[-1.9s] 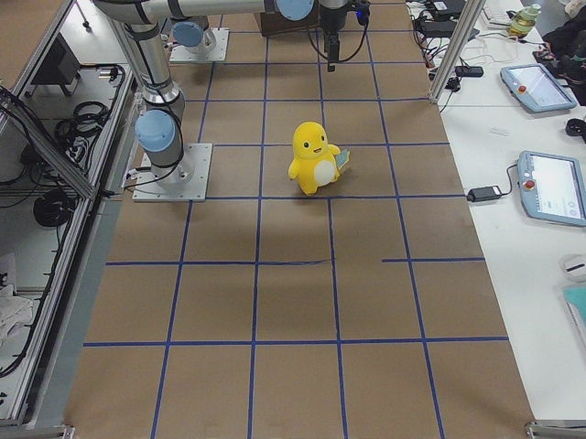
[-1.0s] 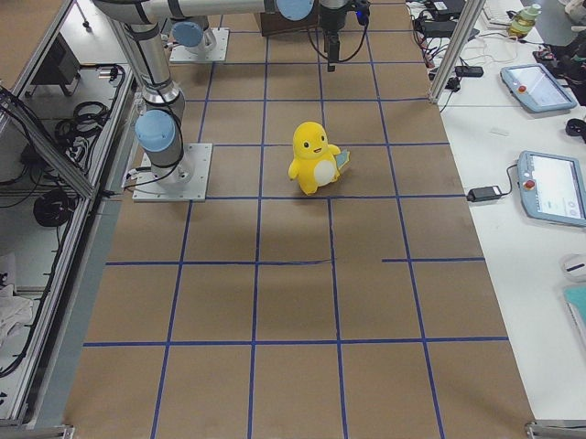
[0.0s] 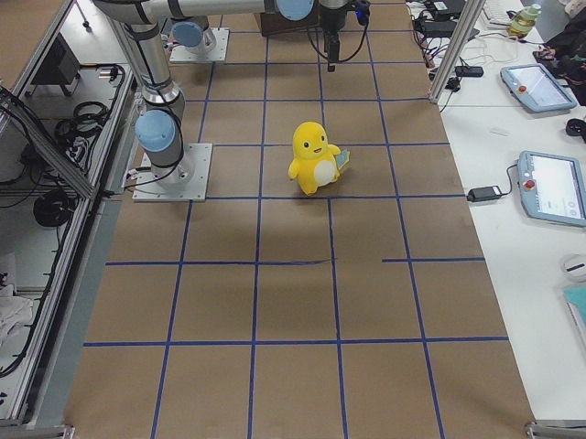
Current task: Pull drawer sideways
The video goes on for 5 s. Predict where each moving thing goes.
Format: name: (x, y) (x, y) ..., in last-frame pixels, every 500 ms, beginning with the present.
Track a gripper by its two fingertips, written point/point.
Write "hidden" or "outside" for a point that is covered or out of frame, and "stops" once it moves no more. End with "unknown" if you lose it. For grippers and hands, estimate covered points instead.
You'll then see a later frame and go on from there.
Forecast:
robot's left gripper: outside outside outside/(315, 4) outside/(315, 7) outside/(315, 7) outside/(314, 8) outside/(313, 6) outside/(311, 5) stops

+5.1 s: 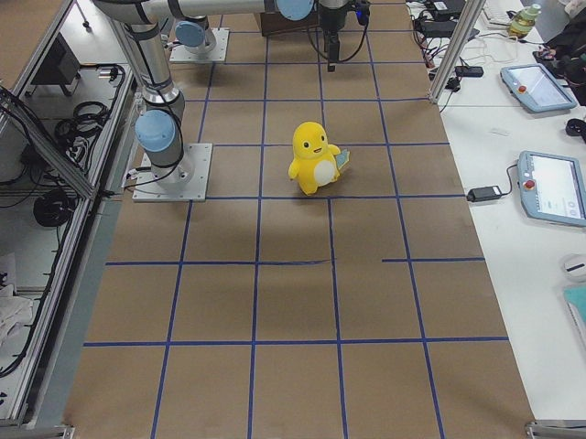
robot's left gripper: outside/(306, 3) outside/(305, 1) outside/(305, 0) outside outside outside/(306, 2) outside/(306, 3) (306, 1)/(307, 4) (306, 3)/(307, 6) stops

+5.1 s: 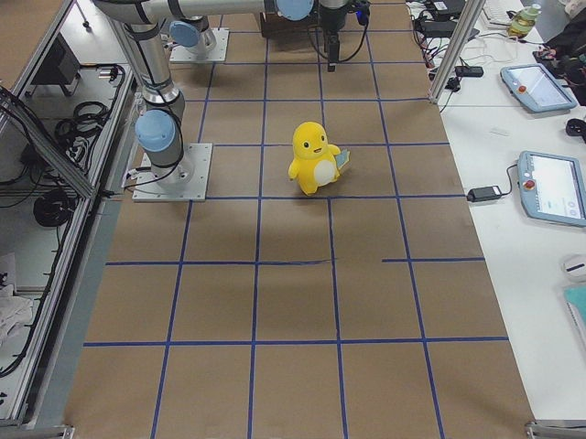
robot's left gripper: (308, 7)/(309, 10) (309, 9)/(310, 12) (311, 13)/(312, 16) (312, 13)/(313, 17) (313, 15)/(314, 18) (313, 16)/(315, 20) (313, 17)/(315, 21) (317, 3)/(324, 20) outside/(333, 2) outside outside

